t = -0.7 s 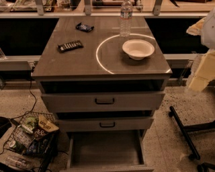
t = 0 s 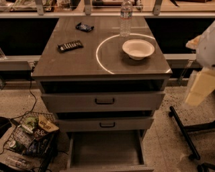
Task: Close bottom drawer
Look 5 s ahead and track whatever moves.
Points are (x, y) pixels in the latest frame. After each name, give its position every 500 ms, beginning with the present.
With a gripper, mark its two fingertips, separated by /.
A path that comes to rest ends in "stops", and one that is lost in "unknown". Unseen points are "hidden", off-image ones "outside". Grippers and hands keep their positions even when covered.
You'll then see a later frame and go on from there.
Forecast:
white robot gripper with yellow fingers: (186, 45)/(186, 105) (178, 75)/(179, 130) (169, 104)/(172, 155) (161, 131)/(163, 171) (157, 144)/(157, 164) (155, 152)/(155, 157) outside outside outside outside outside

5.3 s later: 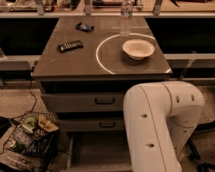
gray drawer with black handle: (106, 153) (106, 153) (106, 153) (106, 153) (106, 153) (106, 153) (106, 151) (106, 148) (106, 145) (106, 143) (105, 140)
white robot gripper with yellow fingers: outside outside outside outside outside outside outside outside (124, 160)/(127, 161) (122, 156)/(126, 157) (121, 151)/(125, 153)

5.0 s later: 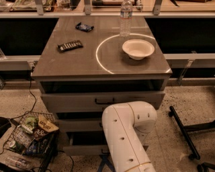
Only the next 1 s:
gray drawer with black handle: (105, 140) (105, 138) (105, 136)
white robot gripper with yellow fingers: (121, 151)/(125, 153) (122, 147)/(125, 148) (122, 143)/(126, 144)

